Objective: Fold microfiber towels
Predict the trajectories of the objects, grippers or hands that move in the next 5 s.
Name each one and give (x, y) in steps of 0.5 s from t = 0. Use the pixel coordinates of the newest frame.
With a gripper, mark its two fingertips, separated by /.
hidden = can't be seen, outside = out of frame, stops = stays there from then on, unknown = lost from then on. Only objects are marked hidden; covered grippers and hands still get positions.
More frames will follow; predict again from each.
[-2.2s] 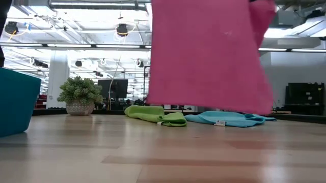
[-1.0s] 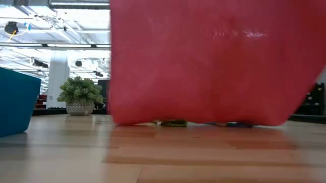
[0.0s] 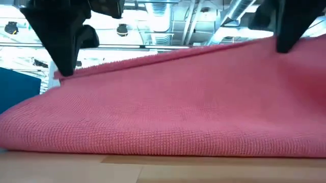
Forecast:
pink microfiber towel: (183, 107) (196, 118) (209, 91) (191, 106) (171, 114) stops
robot's left gripper: (66, 76)/(66, 76) (86, 81)/(86, 81) (93, 38)/(93, 38) (90, 37)/(90, 37) (94, 39)/(94, 39) (95, 40)/(95, 40) (94, 41)/(94, 41) (95, 41)/(95, 41) (95, 41)/(95, 41) (98, 42)/(98, 42) (98, 42)/(98, 42)
robot's right gripper: (286, 50)/(284, 52) (311, 95)/(309, 96) outside outside outside outside outside outside outside outside outside

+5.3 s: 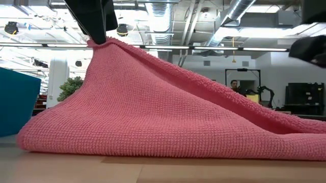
pink microfiber towel: (172, 115) (172, 115) (171, 116) (172, 119) (169, 122) (166, 126) (166, 129) (167, 132) (170, 134) stops
robot's left gripper: (100, 43)/(100, 43) (101, 43)/(101, 43) (101, 44)/(101, 43) (100, 47)/(100, 47) (90, 60)/(90, 60) (87, 69)/(87, 69) (81, 81)/(81, 81) (76, 83)/(73, 79) (85, 91)/(84, 83) (98, 126)/(98, 126) (94, 143)/(94, 143)
robot's right gripper: outside outside outside (321, 93)/(319, 93) (303, 114)/(301, 114) (288, 114)/(287, 114) (281, 119)/(280, 119) (265, 119)/(264, 118) (264, 127)/(264, 126) (260, 127)/(260, 126) (251, 108)/(251, 109)

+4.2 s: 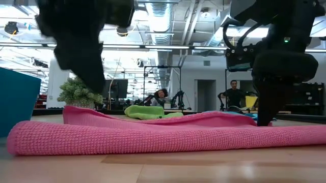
pink microfiber towel: (171, 134) (172, 134) (172, 134) (172, 134) (176, 134) (181, 134) (186, 134) (192, 132) (198, 130) (203, 126) (204, 123)
robot's left gripper: (102, 92)/(103, 87) (94, 138)/(94, 138) (92, 144)/(92, 144) (90, 146)/(90, 146) (88, 147)/(88, 147) (94, 145)/(94, 145) (110, 139)/(110, 140) (113, 140)/(112, 140) (117, 138)/(117, 139) (124, 136)/(125, 136) (130, 134)/(132, 134)
robot's right gripper: (262, 126)/(262, 126) (260, 124)/(260, 124) (242, 100)/(243, 101) (233, 118)/(233, 119) (227, 119)/(227, 120) (231, 92)/(233, 93) (304, 101)/(318, 108) (294, 139)/(315, 144) (296, 125)/(297, 126) (269, 97)/(270, 98) (248, 87)/(249, 88)

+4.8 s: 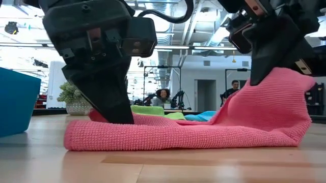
pink microfiber towel: (206, 122) (199, 125) (193, 127) (186, 130) (183, 131) (184, 131) (184, 130) (189, 130) (203, 123) (201, 116) (195, 108)
robot's left gripper: (129, 134)/(130, 134) (132, 133)/(133, 133) (133, 133)/(135, 132) (132, 133)/(134, 132) (135, 92)/(139, 85) (160, 95)/(164, 91) (153, 132)/(154, 132) (158, 132)/(158, 132) (175, 133)/(176, 132) (174, 120)/(174, 120) (129, 99)/(129, 99)
robot's right gripper: (254, 84)/(256, 85) (224, 90)/(226, 93) (198, 78)/(214, 94) (192, 75)/(212, 94) (207, 99)/(222, 109) (219, 99)/(236, 109) (226, 115)/(245, 122) (241, 128)/(247, 129) (226, 104)/(227, 105) (200, 61)/(200, 62) (193, 63)/(194, 64)

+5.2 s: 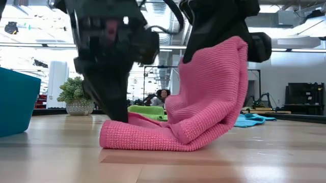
pink microfiber towel: (193, 105) (188, 103) (184, 101) (178, 101) (173, 103) (170, 105) (167, 107) (161, 113) (154, 121) (155, 121) (157, 119)
robot's left gripper: (123, 127)/(123, 127) (157, 130)/(157, 130) (110, 91)/(110, 91) (56, 45)/(56, 45) (65, 53)/(65, 53) (70, 54)/(70, 54) (79, 57)/(79, 57) (92, 59)/(92, 59) (131, 36)/(131, 36) (129, 81)/(129, 81) (129, 115)/(129, 115)
robot's right gripper: (187, 62)/(188, 63) (187, 67)/(188, 67) (173, 54)/(174, 55) (155, 69)/(157, 71) (137, 73)/(140, 76) (126, 61)/(143, 83) (171, 37)/(180, 52) (140, 101)/(150, 110) (138, 76)/(148, 86) (165, 87)/(173, 97) (176, 119)/(184, 124)

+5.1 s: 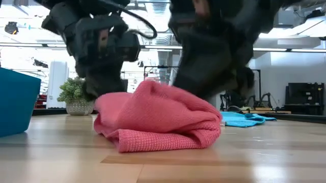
pink microfiber towel: (158, 119) (157, 118) (159, 126) (169, 125) (165, 124) (145, 105) (98, 59) (61, 21) hidden hidden hidden
robot's left gripper: (128, 108)/(128, 108) (129, 61)/(129, 61) (128, 113)/(128, 113) (132, 109)/(132, 109) (135, 82)/(135, 82) (120, 56)/(120, 56) outside outside outside outside outside
robot's right gripper: (171, 105)/(179, 111) (153, 83)/(160, 93) (164, 117)/(171, 122) (170, 108)/(176, 115) (184, 98)/(197, 108) (171, 127)/(184, 134) (154, 67)/(155, 68) outside outside outside outside

